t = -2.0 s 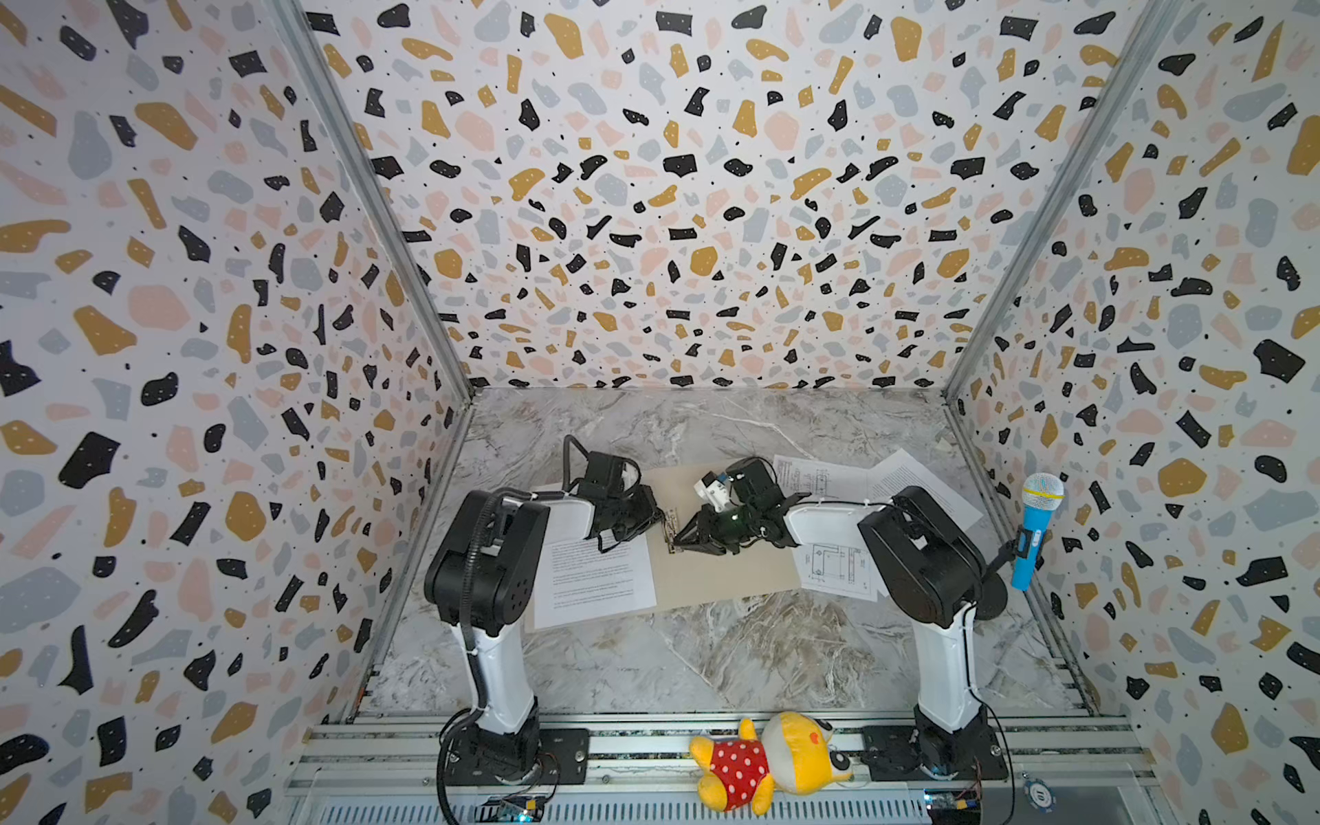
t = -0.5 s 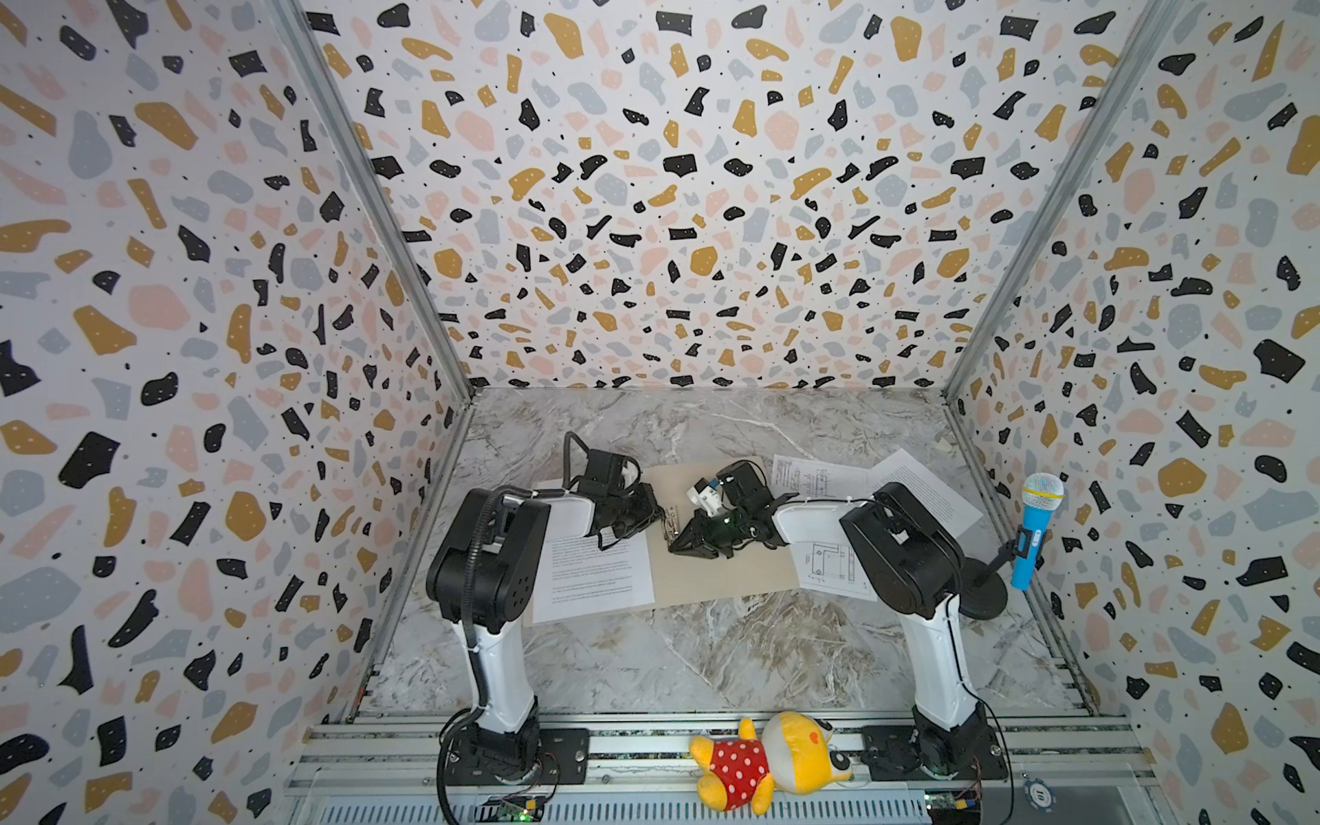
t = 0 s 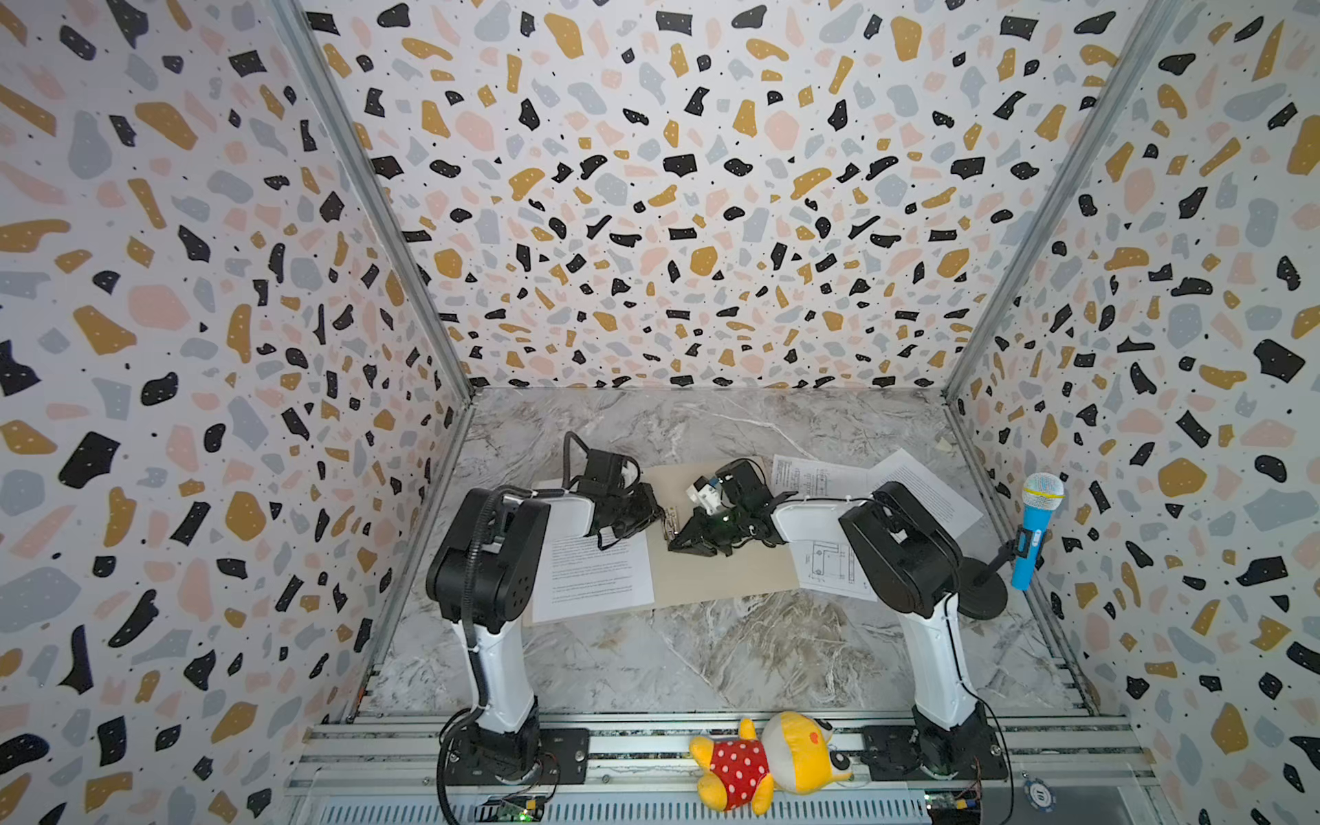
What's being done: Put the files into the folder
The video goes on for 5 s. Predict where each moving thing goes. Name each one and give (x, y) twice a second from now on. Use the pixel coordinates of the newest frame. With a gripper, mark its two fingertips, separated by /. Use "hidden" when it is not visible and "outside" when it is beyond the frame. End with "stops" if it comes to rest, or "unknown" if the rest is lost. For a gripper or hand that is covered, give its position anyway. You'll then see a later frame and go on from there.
robot's left gripper: (661, 510)/(661, 510) (663, 512)/(663, 512) (665, 510)/(665, 510) (668, 508)/(668, 508) (671, 508)/(671, 508) (674, 508)/(674, 508) (672, 506)/(675, 504) (664, 487)/(683, 477) (668, 520)/(697, 495) (691, 521)/(715, 492) (679, 477)/(700, 446)
robot's right gripper: (671, 546)/(673, 548) (674, 549)/(675, 549) (679, 548)/(680, 548) (682, 546)/(682, 546) (688, 546)/(689, 546) (690, 540)/(691, 540) (678, 519)/(695, 527) (749, 497)/(773, 507) (772, 515)/(797, 526) (793, 512)/(820, 523) (798, 520)/(823, 531)

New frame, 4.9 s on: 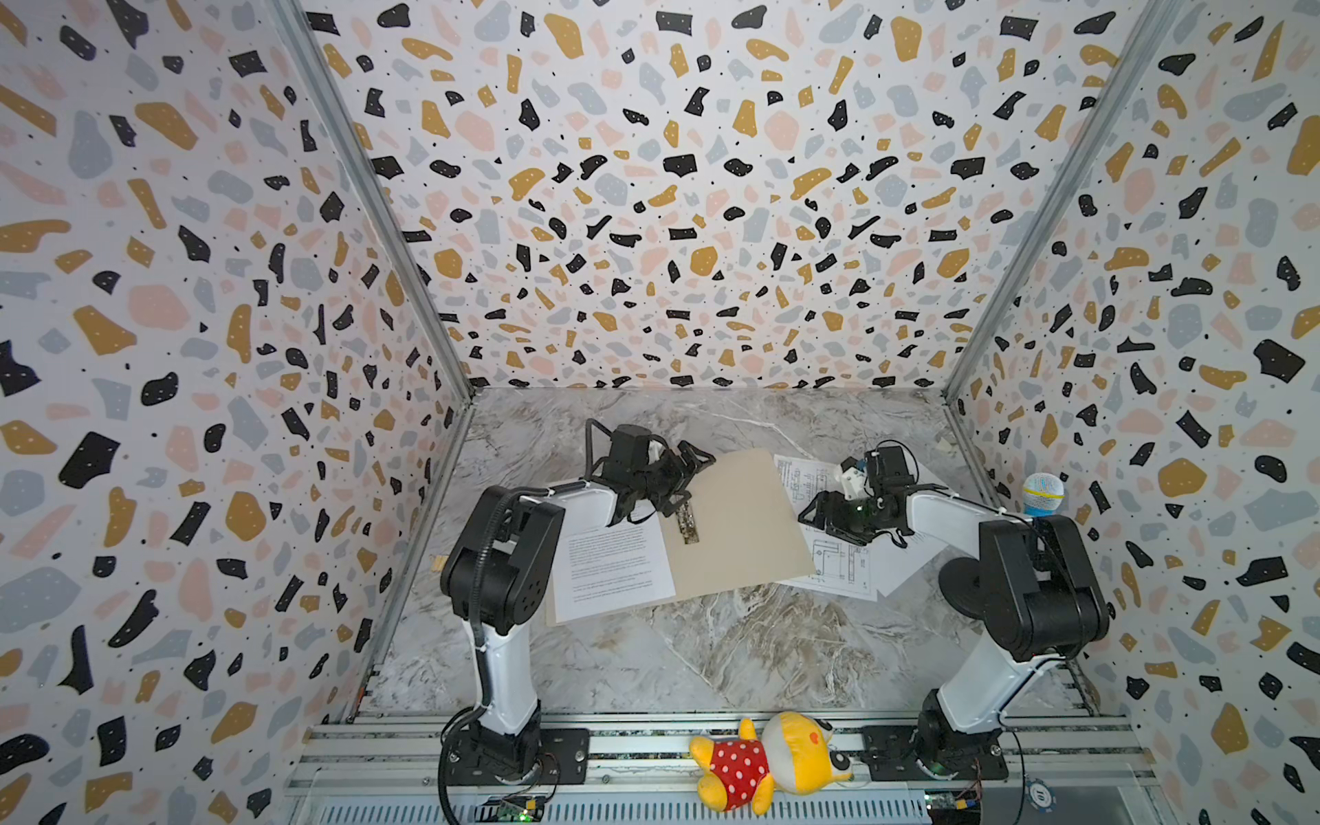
beige folder with metal clip: (672, 532) (669, 529) (662, 528) (651, 528) stops
white sheet with printed text: (608, 540) (607, 542) (600, 541) (587, 537) stops
robot's left gripper: (689, 490)/(711, 459) (671, 455)/(693, 425) (673, 446)/(696, 418) (669, 447)/(692, 420) (702, 455)/(729, 432) (756, 461)/(789, 446) (780, 493)/(814, 483) (779, 494)/(813, 486) (782, 496)/(815, 487) (788, 498)/(818, 487) (794, 505)/(824, 491)
robot's right gripper: (799, 519)/(825, 530) (782, 512)/(806, 523) (777, 512)/(800, 522) (757, 526)/(777, 534) (773, 511)/(799, 520) (838, 497)/(880, 511) (847, 519)/(882, 536) (836, 517)/(864, 534) (829, 511)/(848, 531) (824, 521)/(847, 541) (816, 524)/(838, 541)

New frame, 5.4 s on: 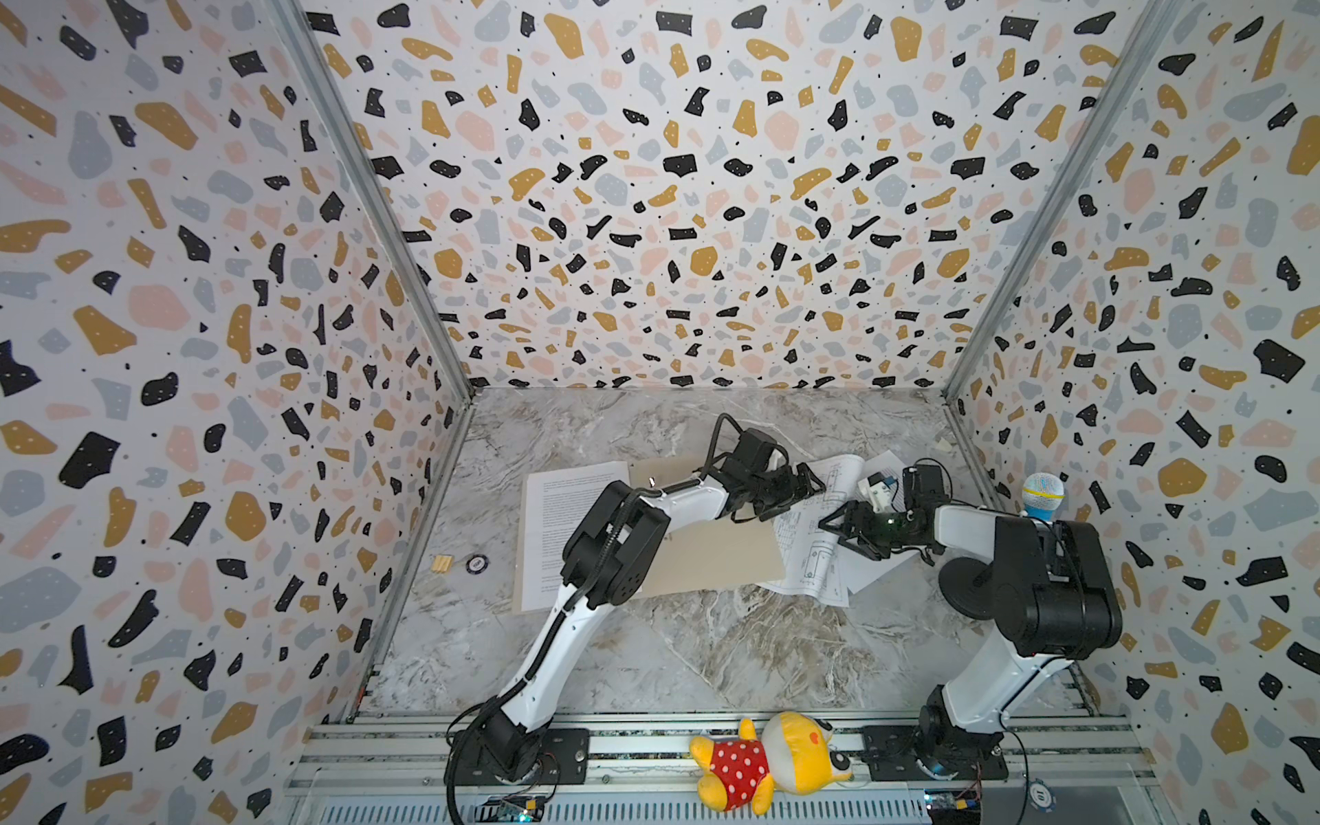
white sheet with diagrams: (813, 526) (813, 526) (813, 526) (813, 526) (813, 526) (813, 526) (816, 527) (819, 529) (820, 529) (815, 517) (804, 491)
robot's left gripper: (793, 505)/(825, 489) (788, 544)/(817, 517) (819, 597)/(840, 564) (813, 604)/(825, 572) (816, 604)/(821, 574) (817, 596)/(816, 571) (817, 589)/(814, 570) (815, 583)/(813, 573) (814, 578)/(814, 576) (813, 573)/(813, 573) (801, 485)/(801, 485)
robot's right gripper: (820, 526)/(839, 542) (821, 524)/(838, 542) (821, 524)/(838, 542) (822, 524)/(839, 541) (824, 524)/(842, 542) (824, 525)/(843, 542) (824, 525)/(843, 543) (826, 526)/(846, 544) (827, 527)/(849, 546) (839, 503)/(862, 525) (862, 433)/(889, 455)

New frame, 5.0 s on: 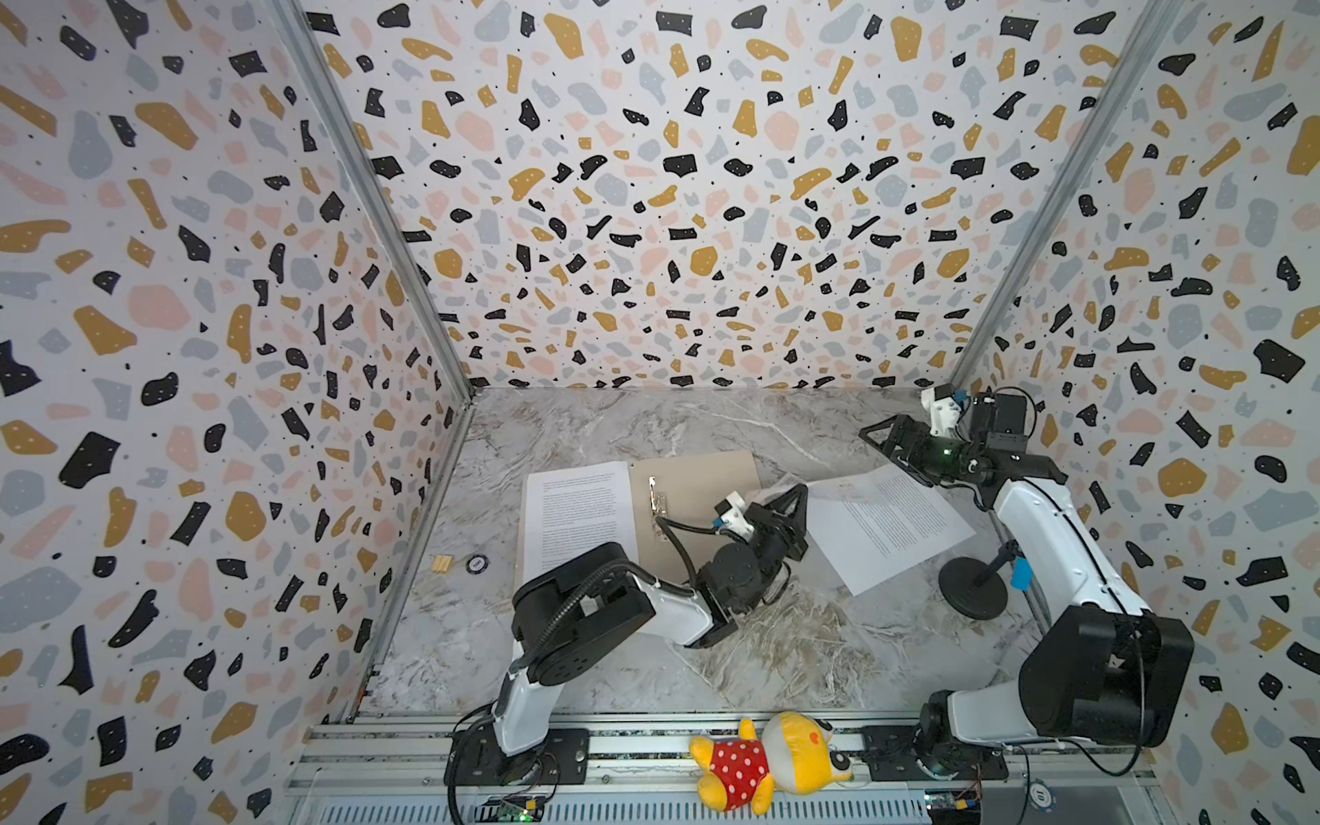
white sheet with diagrams: (804, 491) (724, 435) (744, 477) (749, 497) (743, 505) (735, 512) (725, 521) (730, 498) (728, 497) (714, 524) (716, 526)
robot's left gripper: (801, 485)/(801, 485) (739, 428)/(739, 428) (762, 524)/(762, 524) (757, 536)/(757, 536) (757, 553)/(757, 552) (741, 568)/(745, 533) (635, 543)/(645, 508) (627, 565)/(644, 529) stops
robot's right gripper: (862, 433)/(889, 455) (854, 440)/(876, 462) (820, 512)/(837, 538) (793, 522)/(806, 545) (781, 511)/(786, 523) (778, 506)/(778, 507) (762, 521)/(762, 521) (768, 499)/(769, 500) (757, 472)/(757, 472) (758, 521)/(759, 522) (759, 526)/(760, 527)

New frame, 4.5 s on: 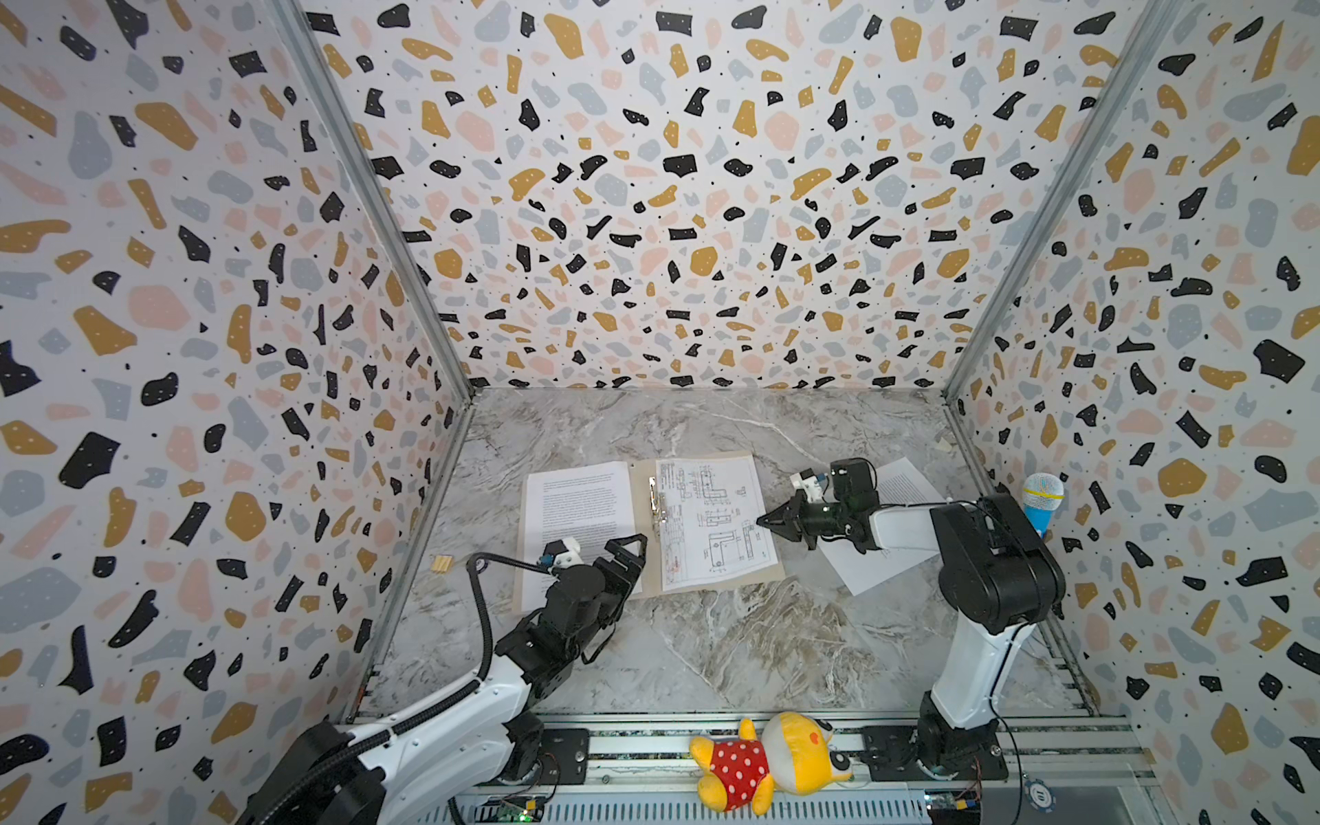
white sheet with printed text: (883, 526) (883, 526) (883, 526) (883, 526) (883, 526) (879, 523) (871, 514) (862, 506) stops
robot's left gripper: (628, 573)/(643, 537) (629, 572)/(644, 536) (631, 577)/(648, 541) (649, 515)/(676, 484) (751, 428)/(791, 424) (798, 487)/(834, 493) (806, 501)/(840, 511) (799, 515)/(832, 523) (800, 523)/(829, 523) (805, 524)/(825, 521) (802, 515)/(817, 510)
robot's right gripper: (758, 521)/(759, 522) (759, 526)/(760, 527) (759, 522)/(759, 522) (760, 497)/(791, 513) (830, 522)/(870, 546) (862, 550)/(903, 584) (873, 538)/(909, 573) (854, 515)/(885, 546) stops

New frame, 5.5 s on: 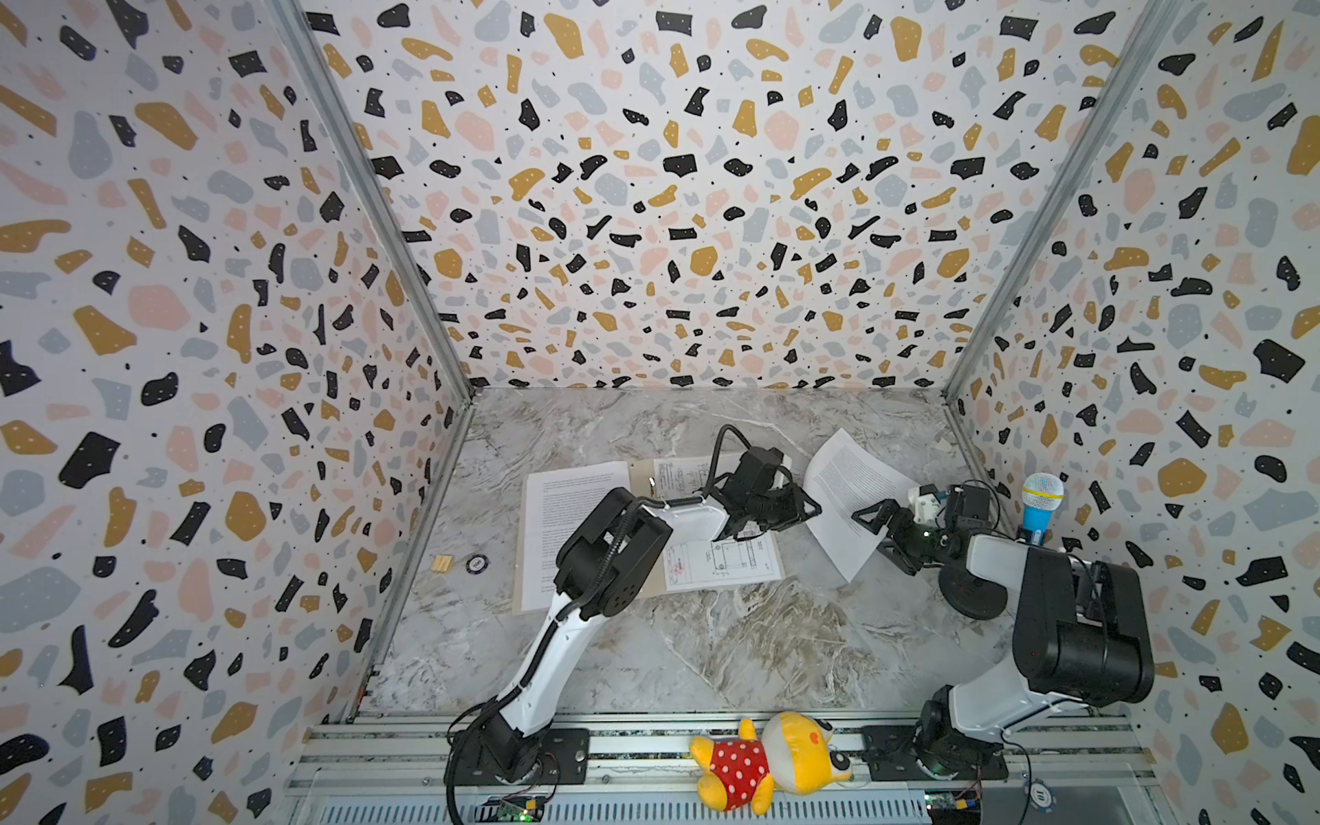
white sheet with printed text: (856, 501) (856, 499) (855, 497) (853, 504) (846, 498) (834, 467) (795, 414) (745, 433) (732, 498) (720, 511) (716, 511)
robot's left gripper: (811, 513)/(820, 509) (807, 503)/(815, 498) (807, 496)/(815, 491) (804, 503)/(812, 498) (797, 509)/(805, 504) (783, 515)/(802, 503) (695, 453)/(733, 437) (599, 493)/(635, 467) (609, 493)/(643, 468) (615, 496)/(649, 472) (619, 496)/(652, 473)
robot's right gripper: (854, 518)/(878, 549) (859, 523)/(882, 555) (855, 527)/(867, 559) (851, 528)/(857, 553) (858, 529)/(859, 536) (860, 497)/(860, 498) (786, 379)/(786, 379) (754, 408)/(754, 408) (772, 517)/(773, 518) (758, 507)/(758, 508) (751, 510)/(752, 511)

